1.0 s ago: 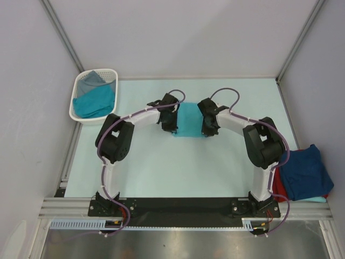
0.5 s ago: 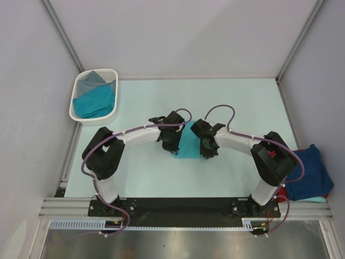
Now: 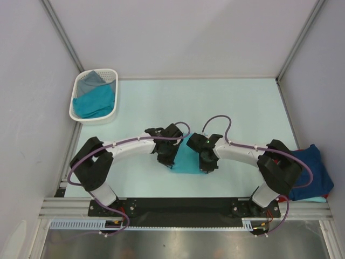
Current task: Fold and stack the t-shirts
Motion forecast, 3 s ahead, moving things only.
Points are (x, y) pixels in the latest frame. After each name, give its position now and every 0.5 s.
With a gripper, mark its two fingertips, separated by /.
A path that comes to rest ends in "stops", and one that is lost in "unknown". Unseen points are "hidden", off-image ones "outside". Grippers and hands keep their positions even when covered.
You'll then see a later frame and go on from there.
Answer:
robot's left gripper: (171, 167)/(171, 167) (172, 130)/(181, 132) (178, 138)/(178, 138) (180, 144)/(180, 144) (174, 142)/(176, 142) (145, 126)/(152, 126) (103, 126)/(114, 123)
robot's right gripper: (207, 172)/(207, 172) (190, 137)/(203, 137) (203, 145)/(203, 145) (201, 147)/(201, 147) (201, 145)/(205, 145) (208, 128)/(219, 129) (230, 130)/(242, 132)

